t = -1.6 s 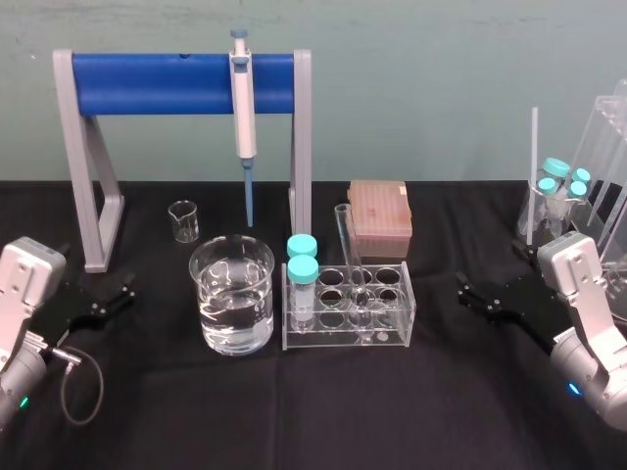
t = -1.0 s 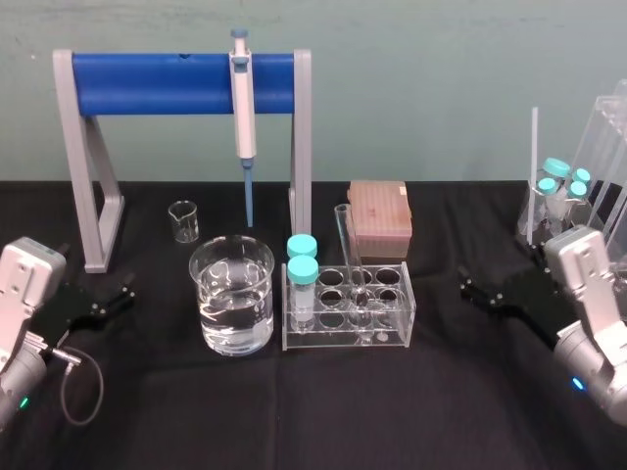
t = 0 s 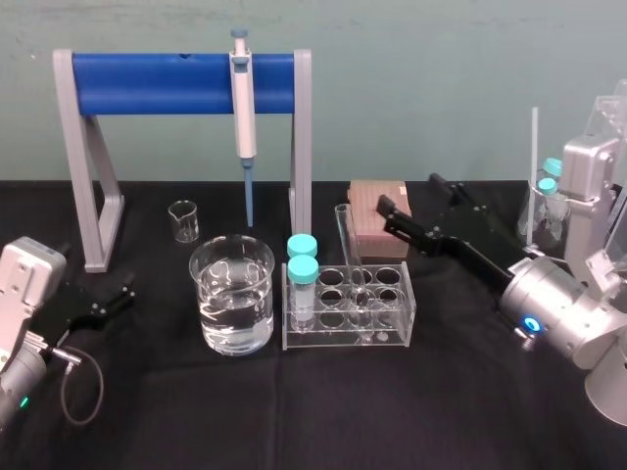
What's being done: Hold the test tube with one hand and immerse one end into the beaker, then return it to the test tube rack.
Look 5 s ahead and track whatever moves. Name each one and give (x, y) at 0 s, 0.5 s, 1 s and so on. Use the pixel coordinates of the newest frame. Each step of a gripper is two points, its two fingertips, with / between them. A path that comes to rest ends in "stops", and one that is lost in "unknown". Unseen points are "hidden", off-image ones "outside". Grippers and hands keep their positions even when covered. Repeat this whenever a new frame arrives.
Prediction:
glass test tube: (355, 273) (355, 273) (355, 273) (355, 273) (355, 273) (355, 273) (355, 273) (356, 270) (358, 259) (367, 225) (385, 159)
robot's right gripper: (376, 197)/(424, 178) (338, 233)/(382, 207) (325, 254)/(367, 229) (320, 258)/(362, 233) (317, 251)/(359, 226) (318, 250)/(358, 226) (328, 244)/(349, 232) (335, 241)/(345, 235) (339, 228)/(349, 222) (349, 198)/(359, 192) (383, 107)/(395, 102)

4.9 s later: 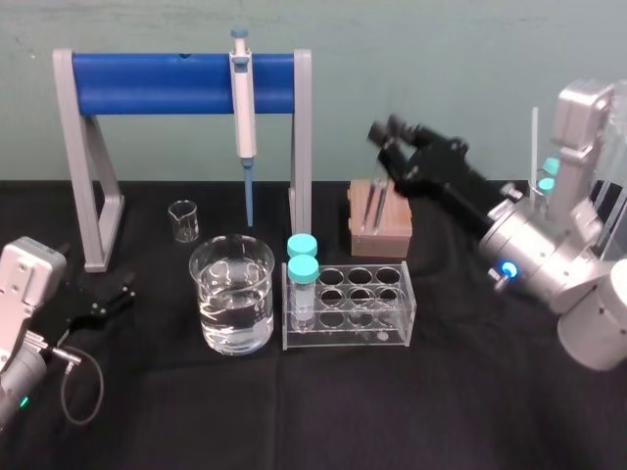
glass test tube: (383, 162) (395, 151) (408, 140) (408, 141) (409, 142) (407, 144) (385, 139) (286, 151) (235, 191) (231, 231) (231, 249)
robot's right gripper: (374, 120)/(386, 115) (396, 99)/(408, 94) (397, 104)/(408, 99) (397, 105)/(408, 100) (396, 108)/(408, 103) (395, 109)/(407, 105) (370, 101)/(382, 95) (250, 112)/(260, 104) (211, 161)/(220, 153) (207, 203)/(216, 195) (207, 222)/(216, 213)

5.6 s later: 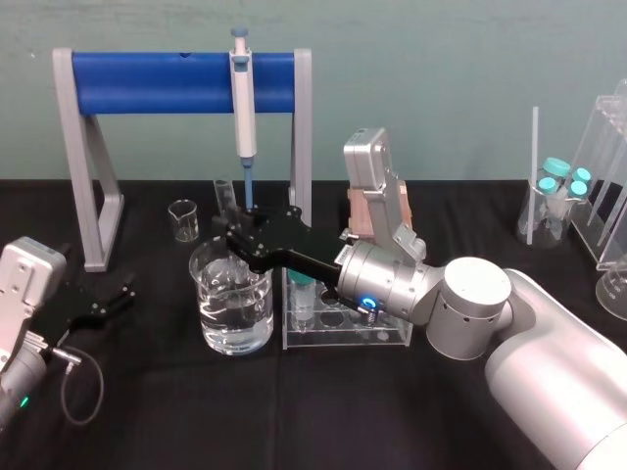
glass test tube: (234, 250) (234, 245) (234, 245) (234, 244) (234, 244) (233, 244) (233, 244) (235, 243) (235, 243) (234, 244) (232, 207)
robot's right gripper: (212, 219)/(221, 211) (213, 216)/(221, 208) (212, 216)/(221, 207) (213, 214)/(222, 206) (213, 214)/(222, 206) (211, 215)/(220, 206) (212, 215)/(221, 207) (213, 214)/(222, 206) (212, 214)/(221, 206) (212, 215)/(221, 207) (208, 187)/(217, 178)

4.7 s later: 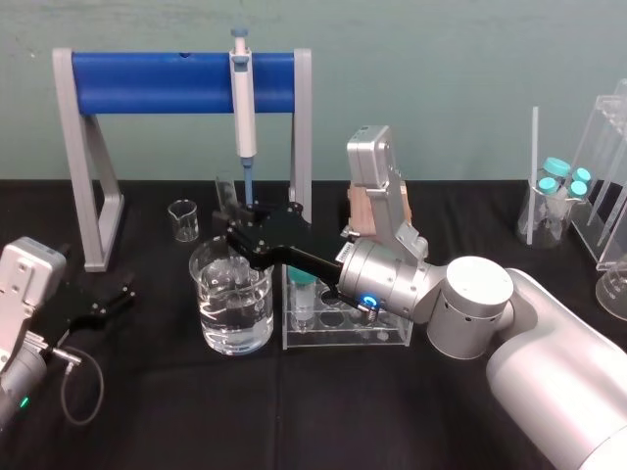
glass test tube: (234, 244) (230, 183) (294, 191) (357, 199) (380, 210) (376, 223) (372, 235) (369, 244) (366, 253) (362, 260) (362, 266)
robot's right gripper: (212, 214)/(221, 206) (209, 153)/(219, 145) (306, 76)/(317, 68) (364, 150)/(376, 143) (366, 178)/(378, 172) (365, 194)/(376, 188) (356, 203)/(368, 197) (354, 215)/(365, 208) (350, 221)/(360, 215) (346, 228)/(356, 222) (345, 235)/(356, 228)

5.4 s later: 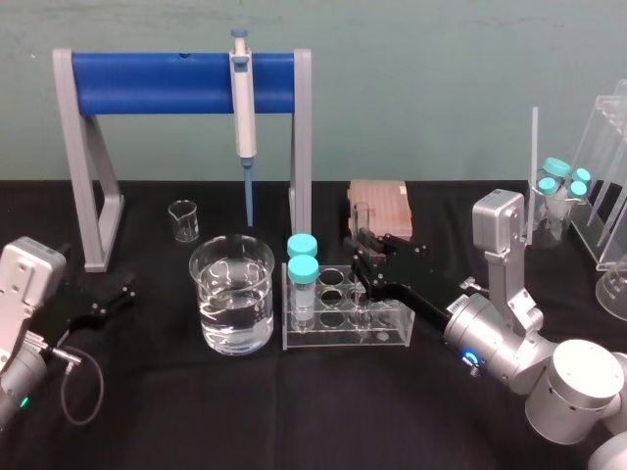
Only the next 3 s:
robot's right gripper: (344, 239)/(355, 233) (343, 240)/(353, 234) (339, 242)/(356, 232) (328, 248)/(366, 225) (345, 213)/(392, 188) (474, 190)/(530, 178) (465, 224)/(519, 213)

